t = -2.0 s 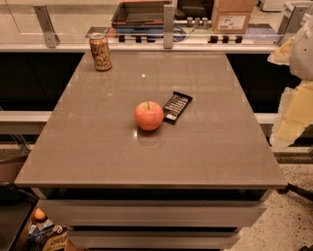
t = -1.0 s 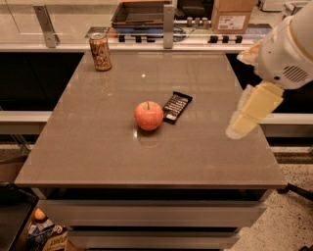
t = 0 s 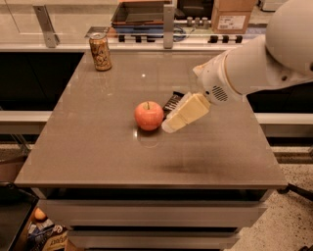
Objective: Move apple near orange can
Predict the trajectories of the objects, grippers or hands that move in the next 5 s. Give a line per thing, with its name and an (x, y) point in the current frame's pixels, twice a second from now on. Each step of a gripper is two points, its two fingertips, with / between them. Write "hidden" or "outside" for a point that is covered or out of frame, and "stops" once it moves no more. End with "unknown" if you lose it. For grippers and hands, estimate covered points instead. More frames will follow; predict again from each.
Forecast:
robot gripper: (166, 128)/(194, 70) (157, 129)/(188, 74) (149, 129)/(182, 77) (142, 130)/(176, 81) (137, 132)/(172, 86) (133, 135)/(169, 91) (132, 138)/(167, 96) (130, 135)/(167, 96) (131, 129)/(160, 100) (132, 123)/(149, 104) (133, 121)/(147, 104)

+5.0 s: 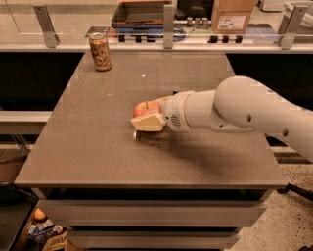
red apple: (148, 115) (148, 113) (153, 104) (161, 84) (164, 67) (162, 56) (154, 55) (143, 51) (140, 44) (137, 45) (133, 49)
robot gripper: (133, 121)/(147, 104) (133, 118)/(147, 102) (137, 110)/(153, 94) (145, 87)/(160, 74) (149, 69)/(163, 57) (148, 59)/(161, 47) (141, 59)/(153, 47) (132, 56)/(142, 43) (129, 49)/(139, 35) (125, 50)/(135, 37) (121, 53)/(131, 42)

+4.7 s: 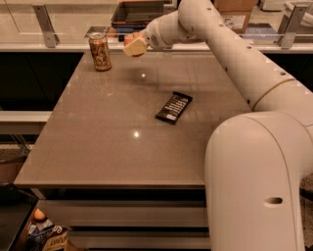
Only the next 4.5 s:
red apple: (135, 45) (131, 51) (127, 55) (125, 58) (123, 60) (122, 61) (122, 62) (121, 63) stops
robot gripper: (124, 50)/(134, 38) (119, 55)/(130, 44) (115, 59)/(125, 49) (113, 61)/(123, 51) (111, 63)/(121, 53) (110, 64)/(120, 54) (110, 65)/(120, 55) (109, 66)/(119, 56) (108, 67)/(118, 57) (107, 68)/(118, 57)

